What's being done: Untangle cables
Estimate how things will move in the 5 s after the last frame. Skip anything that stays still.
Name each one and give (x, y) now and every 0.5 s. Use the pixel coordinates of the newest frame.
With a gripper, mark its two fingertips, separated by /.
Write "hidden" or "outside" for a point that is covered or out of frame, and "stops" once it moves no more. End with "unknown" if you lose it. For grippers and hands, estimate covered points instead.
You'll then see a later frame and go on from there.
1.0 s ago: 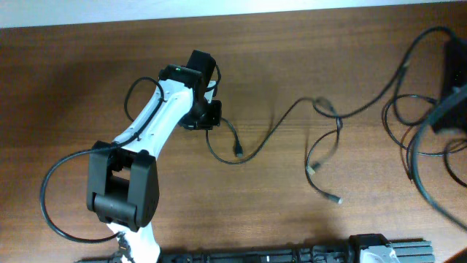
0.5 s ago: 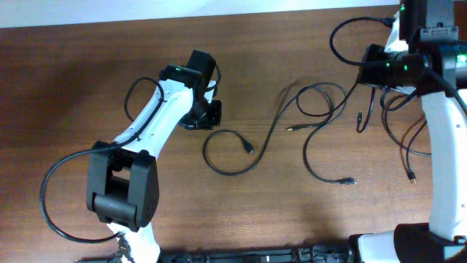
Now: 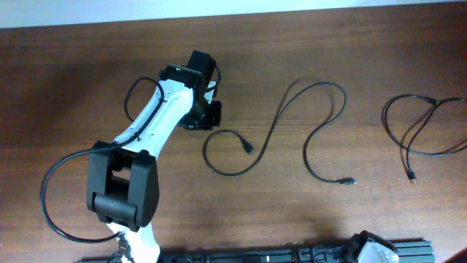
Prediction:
long black cable: (278, 135) (278, 135) (278, 135) (278, 135) (277, 136) (285, 131) (425, 85) (417, 104) (421, 111) stops
robot's left gripper: (209, 128)/(212, 128) (208, 130)/(211, 130) (208, 130)/(211, 130) (211, 129)/(215, 129) (212, 129)/(216, 129) (213, 128)/(217, 128) (214, 128)/(217, 128) (214, 128)/(217, 128) (204, 122)/(228, 123) (156, 134)/(190, 126) (152, 160)/(186, 152)
robot's right gripper: outside outside (466, 76)/outside (340, 87)/(369, 88) (327, 97)/(334, 96) (341, 72)/(341, 72) outside outside (379, 59)/(411, 78) (311, 126)/(348, 124) (309, 176)/(342, 178)

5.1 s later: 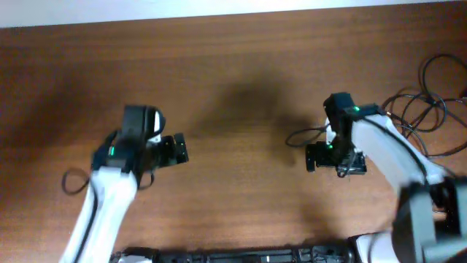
robot's left gripper: (149, 157)/(184, 149) (134, 161)/(172, 154) (134, 161)/(172, 154) (134, 161)/(172, 154) (134, 161)/(172, 155) (135, 161)/(172, 155) (135, 161)/(172, 155) (134, 161)/(172, 155) (127, 148)/(165, 147) (139, 152)/(178, 157) (136, 152)/(175, 156)
robot's right gripper: (310, 169)/(344, 171) (340, 160)/(380, 161) (340, 160)/(381, 161) (349, 156)/(391, 158) (341, 134)/(380, 133) (329, 143)/(368, 140) stops

